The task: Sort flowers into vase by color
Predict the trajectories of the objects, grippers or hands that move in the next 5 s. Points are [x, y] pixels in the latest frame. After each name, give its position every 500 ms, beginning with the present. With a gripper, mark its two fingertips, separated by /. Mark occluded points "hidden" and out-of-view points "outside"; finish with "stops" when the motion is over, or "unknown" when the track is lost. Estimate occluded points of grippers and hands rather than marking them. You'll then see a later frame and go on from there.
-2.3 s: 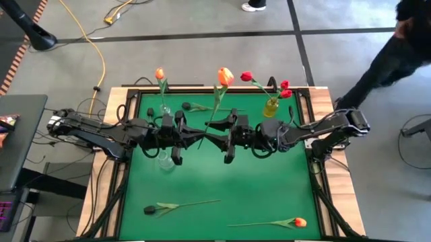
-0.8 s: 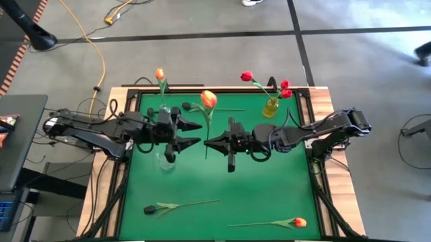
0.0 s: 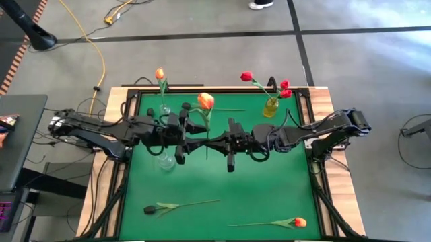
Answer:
orange tulip: [206, 119] [205, 118] [203, 117] [186, 101] [163, 82] [159, 84] [158, 85] [161, 91] [160, 93] [164, 99] [164, 100]
robot's left gripper: [209, 130]/[209, 140] [210, 134]/[211, 134] [211, 133]/[211, 133] [191, 113]/[191, 113] [169, 88]/[169, 88] [161, 88]/[161, 88] [161, 89]/[161, 89] [163, 99]/[163, 99] [162, 100]/[163, 100] [160, 100]/[166, 105] [163, 119]/[168, 126]
robot's right gripper: [205, 143]/[205, 143] [205, 144]/[205, 143] [205, 145]/[205, 142] [224, 142]/[226, 130] [233, 150]/[235, 138] [231, 151]/[234, 140] [230, 147]/[234, 136] [230, 148]/[234, 136] [230, 148]/[234, 137] [230, 149]/[234, 138] [246, 179]/[246, 168]

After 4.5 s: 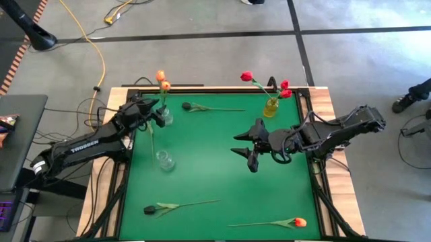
orange tulip: [273, 223] [273, 223] [273, 223] [273, 223] [273, 223] [273, 223] [273, 223] [266, 206] [258, 188] [251, 171] [238, 165]
robot's left gripper: [160, 100]/[166, 105] [163, 119]/[168, 126] [172, 143]/[173, 149] [196, 152]/[195, 163] [212, 160]/[210, 172] [213, 158]/[212, 171] [213, 159]/[212, 172] [213, 159]/[212, 172] [218, 155]/[219, 166] [219, 155]/[220, 158] [215, 160]/[219, 161]
robot's right gripper: [230, 149]/[234, 138] [246, 179]/[246, 168] [261, 205]/[259, 193] [263, 219]/[262, 206] [269, 223]/[268, 211] [274, 224]/[272, 211] [272, 233]/[270, 221] [272, 224]/[272, 219] [263, 187]/[263, 187] [237, 170]/[237, 169] [220, 151]/[220, 151]

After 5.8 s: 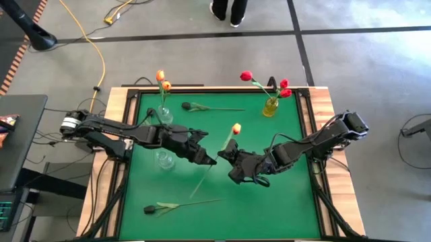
orange tulip: [218, 155] [219, 154] [221, 148] [213, 110] [186, 88] [149, 75] [144, 75] [144, 77] [149, 77] [155, 79] [159, 81]
robot's left gripper: [214, 162]/[216, 163] [216, 162]/[216, 162] [218, 157]/[218, 157] [219, 134]/[219, 134] [173, 85]/[173, 85] [152, 80]/[152, 80] [149, 81]/[149, 81] [150, 84]/[150, 84] [156, 86]/[156, 86] [159, 88]/[159, 88] [158, 89]/[159, 89]
robot's right gripper: [218, 153]/[218, 152] [218, 156]/[217, 154] [217, 165]/[217, 155] [236, 179]/[239, 162] [242, 181]/[247, 166] [241, 178]/[245, 163] [240, 173]/[245, 159] [240, 169]/[245, 155] stops

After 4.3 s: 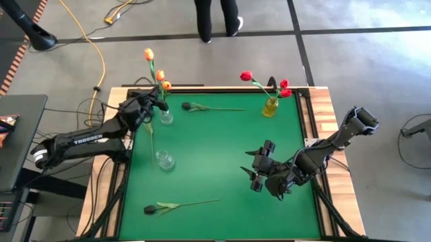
orange tulip: [154, 78] [155, 79] [163, 84] [172, 89] [179, 93] stops
black tulip: [176, 206] [176, 206] [176, 206] [176, 206] [176, 206] [176, 206] [176, 206] [176, 206] [176, 206] [179, 203] [186, 194]
orange tulip: [162, 93] [162, 93] [166, 96] [172, 100] stops
clear glass vase: [166, 116] [166, 116] [167, 115] [171, 113] [174, 111] stops
robot's left gripper: [158, 87]/[158, 87] [159, 89]/[159, 89] [157, 89]/[160, 90] [160, 95]/[166, 98] [150, 92]/[156, 94] [163, 112]/[167, 115] [170, 139]/[172, 144] [174, 140]/[174, 146] [174, 141]/[174, 147] [173, 143]/[173, 148] [171, 137]/[170, 143]
robot's right gripper: [240, 166]/[245, 153] [240, 166]/[245, 153] [240, 167]/[245, 154] [240, 168]/[245, 154] [240, 168]/[245, 154] [232, 165]/[237, 152] [210, 163]/[214, 149] [203, 198]/[202, 184] [194, 211]/[192, 198] [187, 210]/[187, 198] [195, 206]/[195, 205]

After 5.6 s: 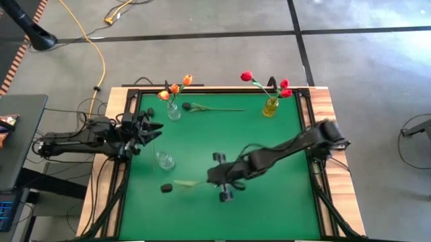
black tulip: [193, 184] [207, 155] [218, 130] [215, 106] [197, 100] [194, 99] [190, 105] [189, 105] [187, 104] [177, 104] [167, 114]
robot's left gripper: [163, 127]/[162, 133] [162, 120]/[160, 126] [180, 113]/[179, 119] [189, 114]/[188, 123] [190, 110]/[189, 119] [199, 110]/[199, 118] [200, 111]/[200, 118] [200, 114]/[200, 114] [200, 114]/[200, 114] [191, 114]/[191, 114] [173, 127]/[173, 127]
robot's right gripper: [207, 182]/[206, 182] [220, 163]/[220, 162] [230, 140]/[230, 139] [222, 120]/[222, 120] [205, 115]/[205, 115] [203, 115]/[203, 114] [200, 119]/[200, 118] [200, 119]/[200, 118] [200, 119]/[200, 118] [200, 123]/[201, 112] [199, 124]/[200, 112]

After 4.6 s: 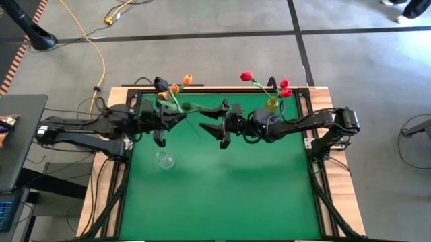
black tulip: [174, 104] [167, 118] [163, 128] [159, 129] [158, 129] [158, 129] [159, 131] [158, 135] [160, 136] [162, 139] [162, 143]
robot's left gripper: [186, 114]/[186, 114] [172, 131]/[172, 131] [170, 139]/[170, 139] [159, 134]/[159, 134] [162, 136]/[162, 136] [162, 136]/[162, 136] [162, 137]/[162, 137] [162, 142]/[162, 142] [162, 144]/[162, 144] [163, 142]/[162, 147] [161, 151]/[159, 156]
robot's right gripper: [200, 123]/[201, 111] [199, 124]/[200, 112] [198, 128]/[199, 116] [198, 128]/[199, 116] [198, 128]/[199, 116] [198, 128]/[199, 116] [198, 128]/[199, 116] [198, 130]/[199, 118] [198, 136]/[201, 124] [204, 139]/[207, 128] [210, 143]/[213, 131]

